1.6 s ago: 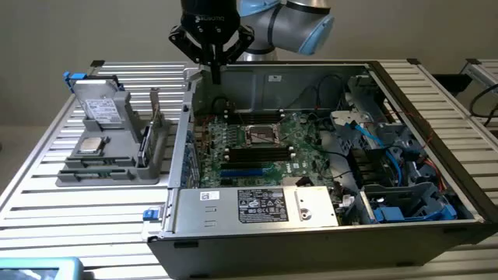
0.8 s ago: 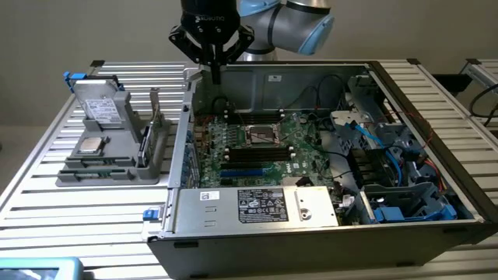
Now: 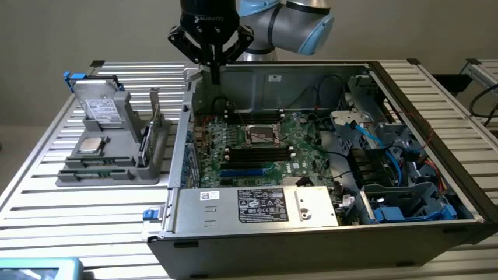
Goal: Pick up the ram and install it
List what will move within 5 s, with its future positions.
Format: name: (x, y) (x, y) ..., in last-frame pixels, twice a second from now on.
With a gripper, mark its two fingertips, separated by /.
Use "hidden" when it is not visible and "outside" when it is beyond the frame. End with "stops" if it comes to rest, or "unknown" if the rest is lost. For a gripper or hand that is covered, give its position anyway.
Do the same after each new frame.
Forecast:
gripper: (215, 81)/(215, 81) (209, 84)/(208, 84) (197, 85)/(196, 85) (183, 86)/(183, 86) (170, 86)/(169, 86) (156, 87)/(155, 87) (135, 90)/(135, 90) (124, 95)/(124, 95) (114, 99)/(113, 99) (102, 102)/(102, 102) (93, 105)/(93, 105)

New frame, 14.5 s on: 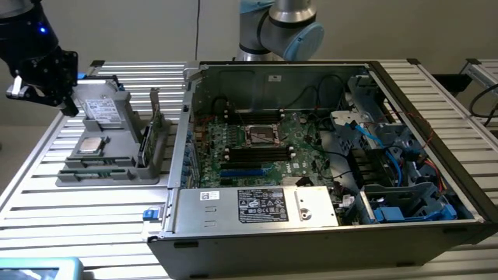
gripper: (71, 114)/(71, 114) (71, 114)/(71, 114) (71, 114)/(71, 114) (71, 114)/(70, 115) (70, 115)/(70, 115) (70, 115)/(70, 116) (72, 114)/(70, 117) (75, 112)/(70, 122) (77, 115)/(72, 125) (80, 119)/(75, 129) (82, 123)/(77, 133)

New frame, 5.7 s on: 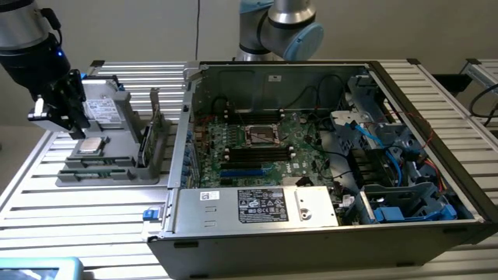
gripper: (84, 128)/(79, 138) (86, 131)/(81, 141) (87, 134)/(83, 144) (89, 137)/(85, 147) (91, 140)/(87, 150) (92, 144)/(88, 154) (94, 148)/(89, 158) (94, 151)/(89, 161) (95, 154)/(90, 165) (98, 157)/(93, 168) (99, 160)/(95, 171)

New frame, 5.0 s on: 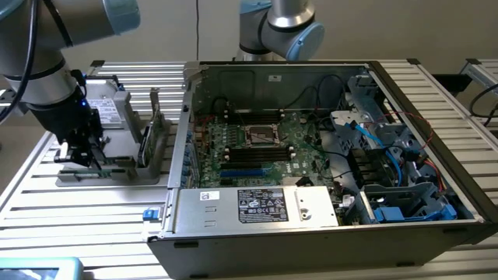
green RAM stick: (94, 174) (94, 174) (94, 174) (94, 174) (94, 174) (93, 173) (90, 168) (86, 163) (82, 158) (79, 152) (80, 145)
gripper: (99, 160)/(95, 171) (101, 163)/(96, 173) (101, 165)/(97, 175) (102, 166)/(98, 176) (103, 167)/(98, 178) (103, 169)/(99, 178) (101, 172)/(100, 173) (96, 165)/(96, 166) (92, 158)/(91, 159) (87, 151)/(87, 152) (89, 143)/(89, 143)

